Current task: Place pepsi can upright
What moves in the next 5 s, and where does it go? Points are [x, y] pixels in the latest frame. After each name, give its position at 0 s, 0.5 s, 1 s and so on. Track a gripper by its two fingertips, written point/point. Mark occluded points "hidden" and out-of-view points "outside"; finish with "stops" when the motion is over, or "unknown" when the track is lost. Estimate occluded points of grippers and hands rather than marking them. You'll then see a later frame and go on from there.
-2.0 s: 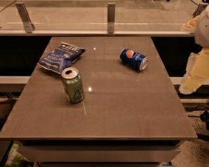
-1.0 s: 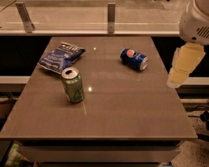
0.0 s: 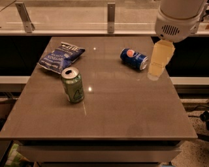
robot gripper with yellow fingers: [153, 78]/[169, 24] [147, 73]/[166, 23] [143, 68]/[165, 22] [140, 63]/[167, 23] [137, 58]/[170, 26] [136, 59]/[170, 30] [134, 59]/[169, 35] [132, 61]/[165, 38] [129, 62]/[158, 38] [127, 63]/[154, 39] [126, 64]/[152, 41]

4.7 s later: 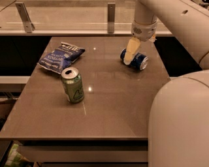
blue pepsi can: [134, 59] [134, 59] [134, 59] [134, 59] [134, 59] [133, 58] [133, 58] [133, 58] [133, 58] [132, 56] [131, 54]
robot gripper with yellow fingers: [127, 63]/[153, 40] [125, 65]/[151, 42] [124, 66]/[149, 44] [124, 66]/[147, 47] [129, 66]/[142, 54] [129, 65]/[141, 54] [129, 64]/[140, 54] [128, 64]/[140, 53] [128, 64]/[140, 53] [127, 63]/[139, 51] [126, 61]/[137, 49]

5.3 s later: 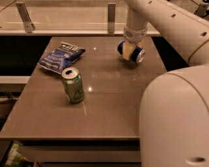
blue pepsi can: [131, 52] [133, 49] [135, 46] [134, 41] [133, 36] [136, 34] [140, 35] [142, 36] [140, 38] [137, 40] [136, 41]
robot gripper with yellow fingers: [126, 59]/[138, 47] [128, 57]/[141, 43] [129, 54]/[143, 40] [128, 49]/[142, 36] [127, 44]/[140, 31] [128, 43]/[141, 30] [132, 42]/[143, 29] [133, 43]/[143, 30] [132, 43]/[141, 32] [129, 45]/[138, 35] [128, 47]/[137, 37]

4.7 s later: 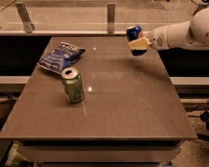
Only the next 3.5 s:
blue pepsi can: [137, 40] [136, 42] [134, 43] [136, 45] [137, 47] [138, 49] stops
robot gripper with yellow fingers: [129, 46]/[137, 36] [128, 48]/[136, 37] [127, 49]/[135, 39] [129, 51]/[136, 41] [130, 53]/[137, 43] [131, 54]/[138, 44] stops

